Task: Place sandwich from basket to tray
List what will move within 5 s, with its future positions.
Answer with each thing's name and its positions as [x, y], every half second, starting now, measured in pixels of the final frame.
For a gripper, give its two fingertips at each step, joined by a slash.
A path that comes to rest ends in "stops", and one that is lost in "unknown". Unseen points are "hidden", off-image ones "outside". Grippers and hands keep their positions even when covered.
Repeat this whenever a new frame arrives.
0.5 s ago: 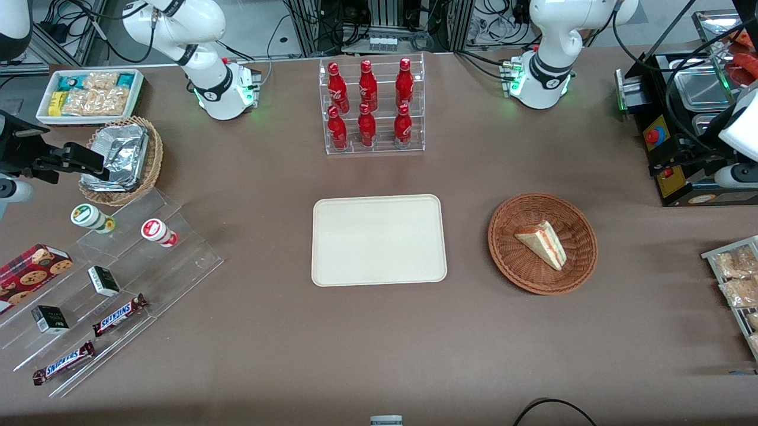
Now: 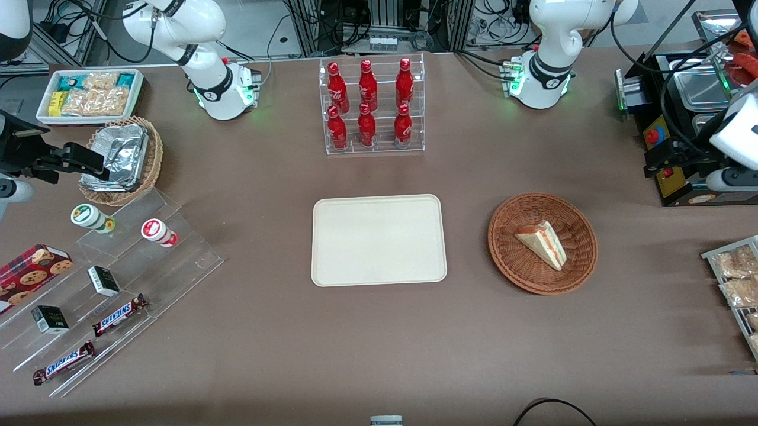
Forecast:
triangular sandwich: [542, 244] [542, 244] [542, 244] [543, 244] [544, 246] [525, 241] [470, 235] [403, 234] [383, 234] [378, 234] [375, 234]
gripper: [647, 174]/[697, 173] [594, 211]/[633, 202] [555, 228]/[583, 211] [537, 239]/[563, 223] [538, 238]/[550, 230] [538, 233]/[546, 229] [465, 216]/[471, 215] [395, 218]/[400, 218] [378, 221]/[383, 221] [373, 221]/[382, 221] [366, 221]/[399, 221]

